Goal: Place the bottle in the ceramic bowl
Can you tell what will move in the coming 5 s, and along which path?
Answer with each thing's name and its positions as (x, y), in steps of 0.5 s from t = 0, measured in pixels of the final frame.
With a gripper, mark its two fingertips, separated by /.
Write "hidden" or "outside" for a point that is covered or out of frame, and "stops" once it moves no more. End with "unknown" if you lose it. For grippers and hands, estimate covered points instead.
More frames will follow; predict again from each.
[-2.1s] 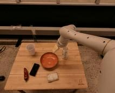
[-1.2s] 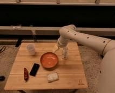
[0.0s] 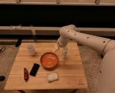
white-labeled plastic bottle: (65, 52) (65, 52) (65, 52) (65, 52) (65, 52) (65, 52) (64, 52) (62, 51) (60, 49) (55, 49) (51, 56)
robot's right gripper: (53, 53)/(63, 49) (51, 54)/(60, 49) (52, 53)/(62, 47) (57, 50)/(67, 45) (58, 52)/(67, 47) (58, 54)/(67, 49) (58, 54)/(67, 49) (60, 52)/(63, 51) (60, 48)/(60, 48) (55, 48)/(55, 48) (51, 56)/(52, 55)

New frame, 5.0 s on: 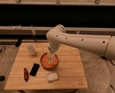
white-labeled plastic bottle: (51, 56) (50, 59) (49, 57) (46, 55) (42, 53) (39, 51) stops
robot's right gripper: (51, 56)/(52, 55) (47, 61)/(52, 56) (46, 59)/(52, 52) (46, 57)/(52, 51) (47, 56)/(53, 50) (48, 56)/(55, 50) (48, 56)/(54, 50) (46, 55)/(51, 49) (41, 52)/(47, 47) (37, 51)/(43, 46) (35, 50)/(42, 46)

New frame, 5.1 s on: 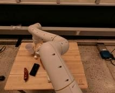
white-labeled plastic bottle: (39, 51) (38, 51) (38, 51) hidden hidden hidden (38, 51) (40, 47) (42, 44) (46, 45) (50, 50)
robot's right gripper: (35, 50)/(42, 46) (35, 51)/(42, 47) (36, 52)/(43, 48) (37, 51)/(44, 48) (37, 51)/(44, 48) (37, 53)/(42, 50) (38, 50)/(39, 50) (40, 46)/(40, 46) (43, 41)/(43, 41) (47, 43)/(47, 43) (49, 50)/(51, 50)

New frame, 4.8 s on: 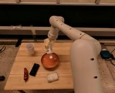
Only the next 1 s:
white-labeled plastic bottle: (49, 49) (50, 52) (51, 55)
robot's right gripper: (49, 47)/(50, 47) (49, 55)/(54, 52) (46, 56)/(55, 52)

